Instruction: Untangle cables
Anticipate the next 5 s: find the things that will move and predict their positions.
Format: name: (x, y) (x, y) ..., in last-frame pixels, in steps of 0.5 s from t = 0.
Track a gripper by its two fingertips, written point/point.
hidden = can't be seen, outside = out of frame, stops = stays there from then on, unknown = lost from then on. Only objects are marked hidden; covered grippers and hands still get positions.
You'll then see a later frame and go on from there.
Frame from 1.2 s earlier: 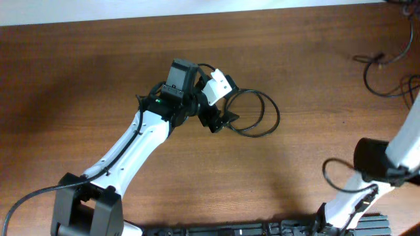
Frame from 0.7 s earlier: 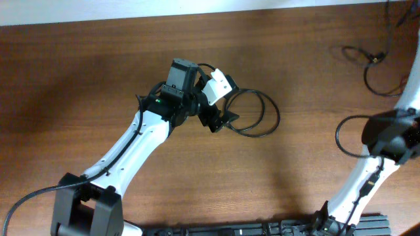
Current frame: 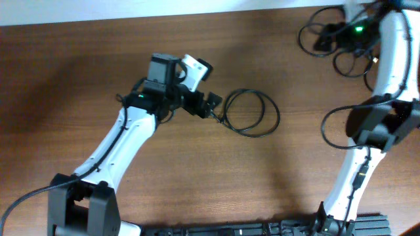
coiled black cable: (251, 113) (250, 113) (246, 117) (291, 108) (340, 109) (354, 109) stops
robot's left gripper: (200, 85)/(223, 102) (157, 80)/(188, 91) (156, 80)/(188, 91) (156, 80)/(188, 91) (156, 80)/(188, 90) (156, 80)/(188, 90) (156, 80)/(188, 90) (142, 96)/(177, 104) (107, 136)/(140, 131) (106, 139)/(142, 138) (106, 139)/(142, 138)
robot's right gripper: (316, 47)/(343, 49) (249, 94)/(268, 77) (257, 98)/(258, 96) (312, 99)/(313, 99) (378, 117)/(380, 118) (363, 74)/(380, 77) (285, 75)/(316, 70) stops

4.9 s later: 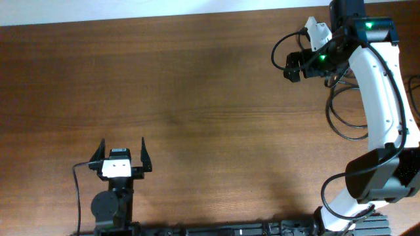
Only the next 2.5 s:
robot's right gripper: (285, 75)/(316, 69) (277, 46)/(307, 38) (280, 92)/(314, 77) (286, 129)/(320, 119) (298, 128)/(333, 125) (299, 128)/(334, 125)

